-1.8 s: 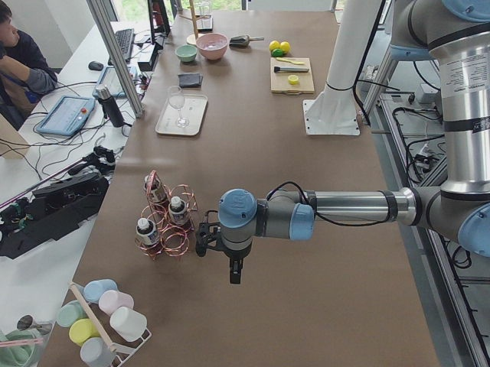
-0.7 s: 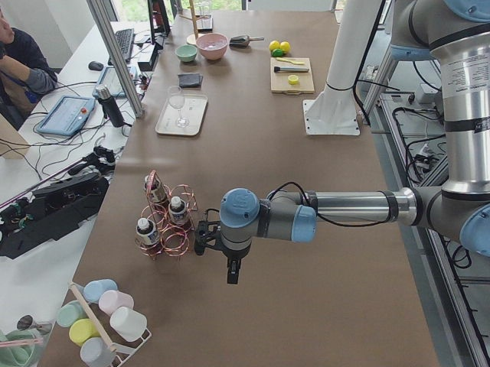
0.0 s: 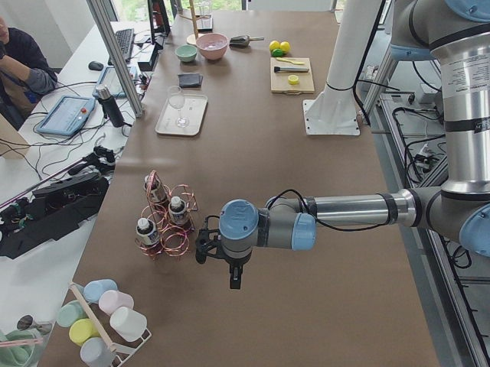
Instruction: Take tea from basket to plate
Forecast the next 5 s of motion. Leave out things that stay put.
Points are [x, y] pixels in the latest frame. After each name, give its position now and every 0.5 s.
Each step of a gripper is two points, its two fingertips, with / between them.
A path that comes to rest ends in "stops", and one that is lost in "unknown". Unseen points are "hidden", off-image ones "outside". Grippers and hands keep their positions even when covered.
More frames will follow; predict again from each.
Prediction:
robot's left gripper: [235, 282]/[237, 253] [237, 278]/[239, 249] [237, 278]/[239, 249] [233, 273]/[236, 244] [227, 262]/[232, 234] [210, 250]/[225, 227] [182, 233]/[209, 218] [149, 205]/[179, 199] [127, 183]/[157, 181] [132, 181]/[160, 179] [134, 183]/[162, 181]

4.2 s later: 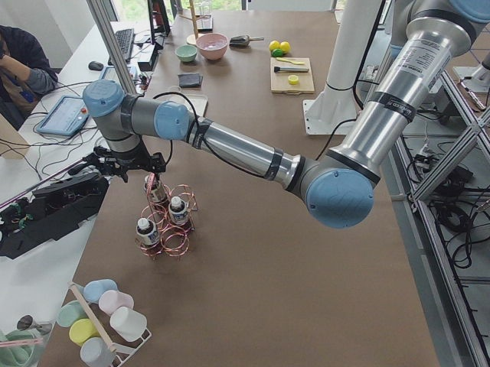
copper wire basket: [166, 219] [166, 219] [166, 219] [166, 219] [166, 219] [166, 219] [168, 217] [179, 195] [190, 172] [208, 148] [229, 122]
white-capped tea bottle: [157, 193] [157, 193] [157, 193] [157, 193] [157, 193] [157, 193] [158, 192] [168, 171] [178, 151] [196, 129] [218, 106]
white-capped tea bottle: [180, 215] [180, 215] [180, 215] [180, 215] [180, 215] [180, 214] [181, 212] [191, 189] [201, 167] [217, 144] [237, 120]
white-capped tea bottle: [149, 236] [149, 236] [149, 236] [149, 236] [149, 236] [150, 236] [151, 233] [163, 209] [175, 186] [193, 161] [215, 135]
robot's left gripper: [129, 181]/[158, 179] [133, 182]/[160, 180] [135, 184]/[162, 182] [138, 187]/[163, 186] [138, 187]/[164, 186] [142, 188]/[161, 187] [149, 186]/[156, 185] [157, 162]/[164, 162] [172, 131]/[178, 131] [196, 104]/[202, 104] [220, 82]/[226, 83]

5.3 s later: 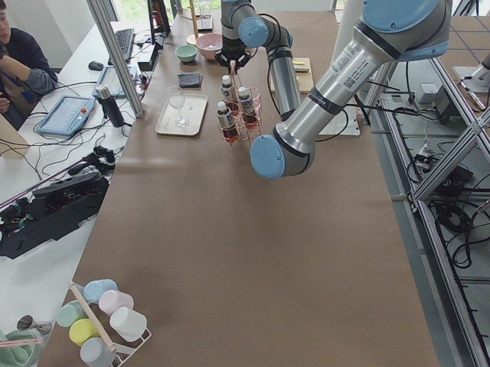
copper wire basket: [240, 109] [248, 101] [256, 94] [255, 95] [259, 96] stops
white-capped tea bottle: [229, 94] [238, 86] [246, 79] [246, 80] [249, 82] stops
white-capped tea bottle: [247, 108] [256, 98] [264, 89] [263, 92] [266, 92] stops
white-capped tea bottle: [227, 122] [237, 112] [246, 103] [245, 105] [249, 106] stops
robot's left gripper: [230, 74]/[236, 74] [244, 61]/[249, 60] [250, 59]/[255, 59] [252, 60]/[257, 60] [253, 61]/[258, 60] stops
robot's right gripper: outside [249, 3]/outside [242, 10]/[240, 4] [229, 21]/[226, 16] [219, 28]/[213, 24] [218, 41]/[212, 35] [227, 42]/[221, 37] [237, 55]/[231, 50] [246, 60]/[240, 54] [250, 67]/[243, 60] [248, 72]/[242, 64]

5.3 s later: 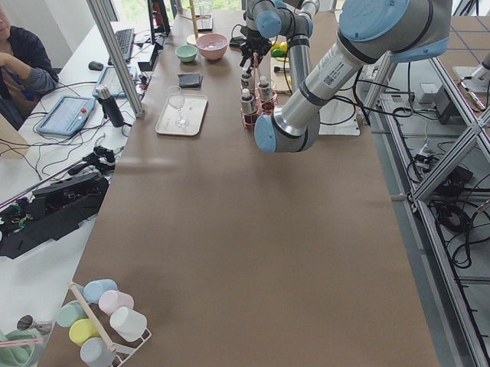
copper wire basket: [258, 99] [258, 99] [258, 99] [258, 99] [258, 99] [258, 99] [258, 99] [258, 99] [258, 99] [252, 102] [240, 108]
white-capped tea bottle: [247, 85] [248, 83] [248, 80] [249, 78] [242, 65] [230, 59] [210, 62] [191, 65] [180, 72] [181, 81] [182, 85]
white-capped tea bottle: [266, 95] [266, 95] [266, 95] [266, 95] [266, 95] [266, 95] [266, 95] [266, 95] [265, 96] [260, 98] [247, 104]
white-capped tea bottle: [249, 109] [249, 109] [249, 109] [249, 109] [249, 109] [249, 109] [249, 109] [249, 109] [250, 110] [244, 113] [230, 120]
robot's left gripper: [253, 64]/[257, 63] [253, 64]/[257, 63] [253, 64]/[257, 64] [253, 64]/[257, 63] [253, 64]/[257, 63] [253, 64]/[257, 63] [253, 64]/[257, 64] [253, 66]/[257, 66] [252, 68]/[256, 67] [249, 67]/[253, 66] [237, 65]/[242, 65]
robot's right gripper: [247, 72]/[241, 65] [246, 72]/[240, 65] [244, 71]/[241, 68] [244, 64]/[242, 62] [237, 48]/[235, 46] [224, 28]/[221, 26] [205, 30]/[203, 27] [185, 41]/[184, 38] [170, 51]/[170, 47] [174, 65]/[174, 61] [177, 70]/[177, 67]

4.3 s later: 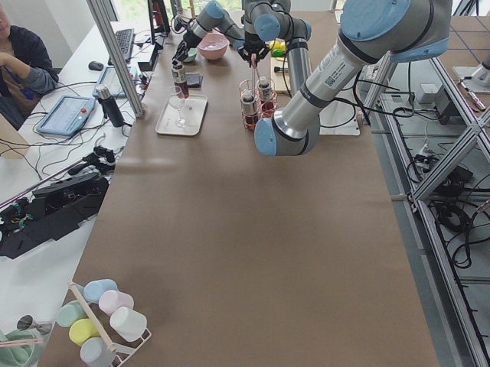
copper wire basket: [257, 99] [245, 105] [232, 111] [219, 118] [204, 145] [187, 171] [169, 196] [150, 222] [151, 221] [152, 221] [156, 220]
white-capped tea bottle: [180, 80] [181, 83] [183, 87] [185, 91] hidden hidden hidden [185, 89] stops
white-capped tea bottle: [265, 96] [252, 102] [239, 107] [226, 114] [212, 141] [196, 167] [179, 192] [162, 216] [164, 217] [166, 217] [169, 216]
white-capped tea bottle: [250, 110] [236, 117] [222, 125] [208, 133] [192, 162] [172, 188] [152, 212] [131, 236] [132, 236] [133, 236] [136, 236]
robot's left gripper: [251, 68]/[255, 67] [242, 65]/[247, 65] [229, 68]/[234, 68] [204, 83]/[210, 83] [183, 111]/[189, 110] [165, 140]/[171, 139] [147, 173]/[154, 173] [139, 190]/[146, 191] [139, 196]/[146, 196] [138, 193]/[145, 193] [137, 190]/[144, 191]
robot's right gripper: [172, 61]/[172, 57] [176, 69]/[176, 65] [178, 72]/[178, 68] [180, 73]/[179, 63] [180, 66]/[180, 55] [202, 37]/[201, 26] [222, 19]/[221, 8] [239, 3]/outside [246, 1]/outside [243, 4]/outside [244, 5]/[245, 0]

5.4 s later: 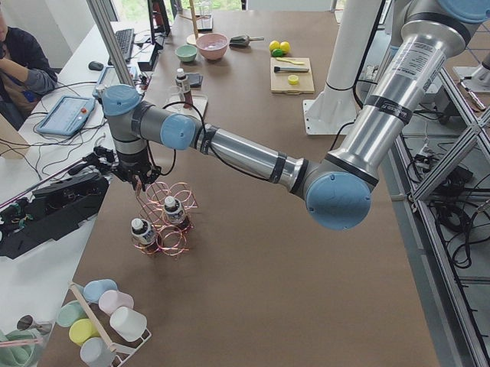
robot's left gripper: [137, 189]/[144, 190] [138, 189]/[146, 190] [139, 189]/[146, 190] [140, 190]/[148, 191] [135, 185]/[159, 187] [144, 189]/[177, 183] [186, 225]/[208, 202] [218, 236]/[224, 208] [239, 261]/[240, 234] [245, 278]/[245, 251] [242, 275]/[242, 247]

